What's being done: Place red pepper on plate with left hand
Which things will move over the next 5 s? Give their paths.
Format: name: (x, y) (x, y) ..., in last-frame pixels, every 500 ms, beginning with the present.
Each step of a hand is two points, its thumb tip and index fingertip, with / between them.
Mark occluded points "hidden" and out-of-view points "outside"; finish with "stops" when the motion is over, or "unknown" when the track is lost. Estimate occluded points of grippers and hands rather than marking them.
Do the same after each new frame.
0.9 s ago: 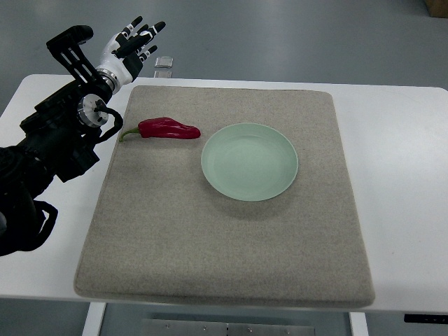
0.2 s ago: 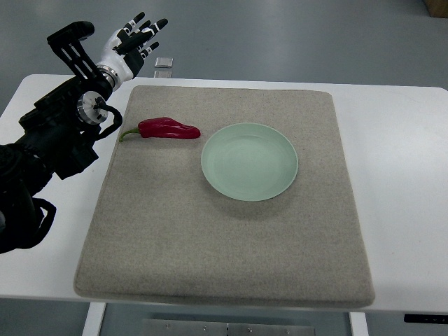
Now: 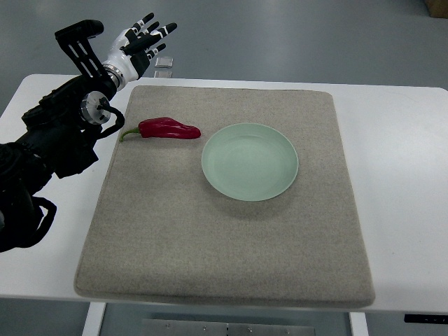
red pepper: (165, 129) (165, 129) (165, 129) (165, 129) (165, 129) (165, 129) (165, 129) (166, 128) (165, 126) (170, 112) (201, 103)
black and white robot hand: (175, 26)/(152, 15) (207, 72)/(193, 38) (197, 108)/(200, 66) (183, 126)/(199, 84) (176, 136)/(198, 97) (172, 137)/(195, 103) (169, 137)/(190, 108) (172, 132)/(186, 117) (175, 128)/(183, 119) (180, 113)/(188, 105) (212, 105)/(220, 95)

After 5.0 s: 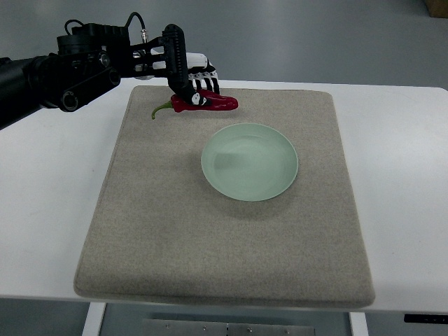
red pepper: (200, 102) (235, 131) (248, 147) (248, 153) stops
black and white robot hand: (211, 104)/(218, 94) (245, 133)/(254, 124) (258, 147)/(268, 137) (250, 147)/(267, 130) (226, 126)/(244, 99) (191, 86)/(201, 44) (181, 46)/(169, 11) (169, 13)/(148, 1) (155, 5)/(133, 0) (141, 6)/(119, 0) (143, 7)/(122, 0)

